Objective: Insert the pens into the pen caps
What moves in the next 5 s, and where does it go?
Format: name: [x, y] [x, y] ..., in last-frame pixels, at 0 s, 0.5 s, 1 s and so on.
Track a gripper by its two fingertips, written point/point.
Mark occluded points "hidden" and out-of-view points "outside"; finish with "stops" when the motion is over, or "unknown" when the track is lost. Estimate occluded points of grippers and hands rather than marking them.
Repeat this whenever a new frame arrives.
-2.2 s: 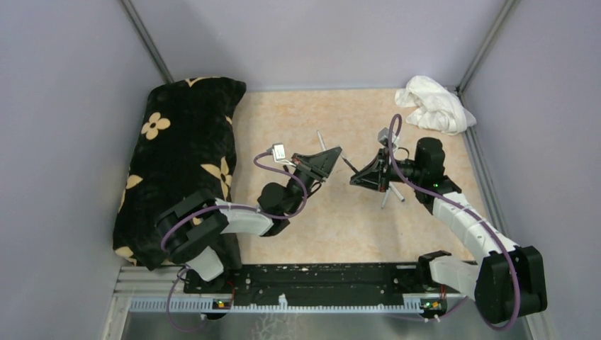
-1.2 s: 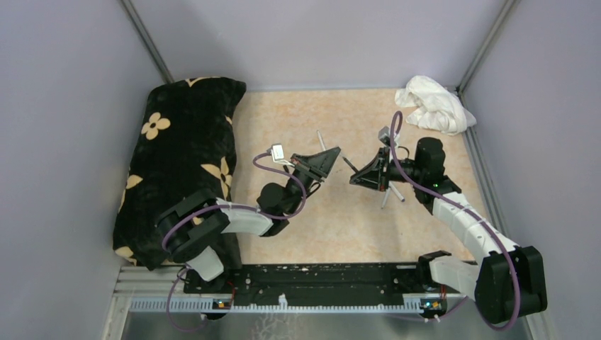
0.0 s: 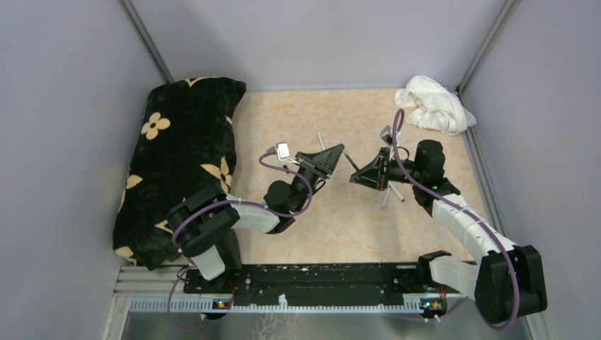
robot's left gripper: [343, 146]/[343, 146] [344, 148]/[344, 148] [342, 147]/[342, 147] [341, 146]/[341, 146] [343, 147]/[343, 147] [339, 150]/[339, 150] [336, 149]/[336, 149] [331, 146]/[331, 146] [338, 150]/[338, 150] stops

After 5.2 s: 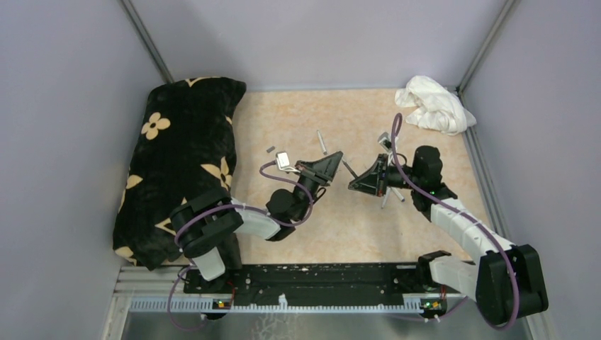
clear pen cap: [343, 159] [340, 163] [338, 160] [324, 156] [317, 163] hidden hidden hidden hidden [302, 219] hidden
robot's left gripper: [342, 155]/[342, 155] [342, 163]/[342, 163] [337, 155]/[337, 155] [315, 143]/[315, 143] [313, 157]/[313, 157] [330, 174]/[330, 174] [313, 200]/[313, 200] [301, 213]/[301, 213] [296, 212]/[304, 214] [300, 214]/[300, 214] [313, 191]/[313, 191]

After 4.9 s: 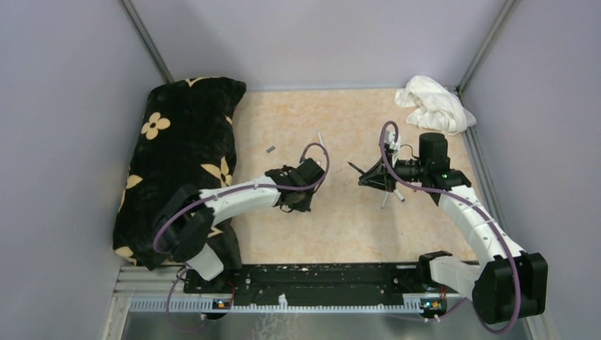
black pen: [363, 173] [367, 157] [373, 153] [372, 157] [372, 157] [372, 153] [371, 152] [370, 152] [369, 149] stops
clear pen cap: hidden [325, 150] [342, 130] [345, 130] [347, 130] [348, 131] [350, 132] [352, 133] [352, 130] [346, 131] [343, 131]
robot's left gripper: [305, 206]/[305, 206] [320, 143]/[320, 143] [344, 126]/[344, 126] [344, 125]/[344, 125] [342, 123]/[342, 123] [342, 124]/[342, 124] [345, 126]/[345, 126] [346, 126]/[346, 126] [347, 124]/[347, 124] [343, 125]/[343, 125] [338, 129]/[338, 129]
robot's right gripper: [359, 181]/[359, 180] [360, 166]/[360, 166] [363, 166]/[363, 165] [365, 170]/[365, 170] [364, 170]/[363, 169] [363, 165]/[362, 164] [362, 165]/[362, 164] [362, 165]/[362, 164] [360, 161]/[360, 161] stops

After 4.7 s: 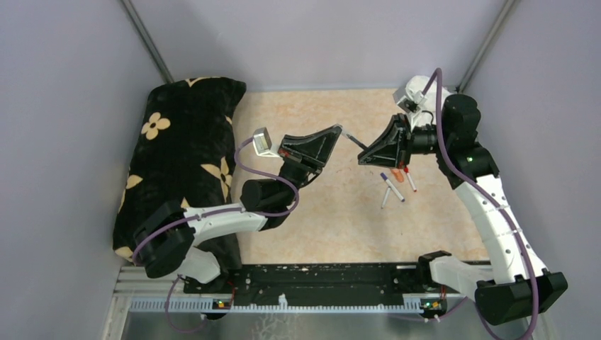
clear pen cap: [344, 131] [343, 131] [343, 134] [344, 136] [343, 137] [342, 135] [342, 134] [344, 135] [342, 137] [338, 139] [335, 140]
robot's left gripper: [339, 128]/[339, 128] [338, 129]/[338, 129] [337, 128]/[337, 128] [340, 129]/[340, 129] [334, 132]/[334, 132] [336, 131]/[336, 131] [338, 128]/[338, 128] [340, 132]/[340, 132] [335, 134]/[335, 134] [332, 133]/[332, 133] [326, 134]/[326, 134]

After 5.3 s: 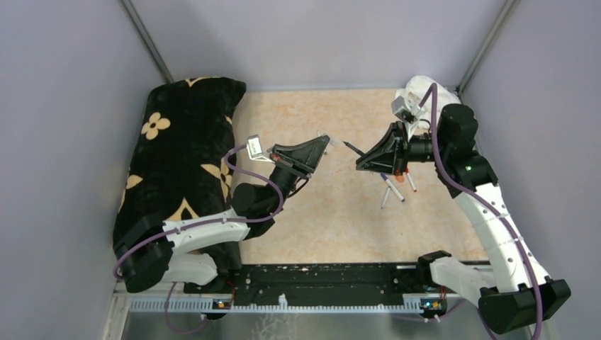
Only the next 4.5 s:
robot's left gripper: [326, 136]/[326, 136] [324, 135]/[324, 135] [332, 140]/[332, 140] [330, 138]/[330, 138] [330, 138]/[330, 138] [333, 140]/[333, 140] [337, 140]/[337, 140] [340, 140]/[340, 140] [339, 143]/[339, 143] [333, 147]/[333, 147]

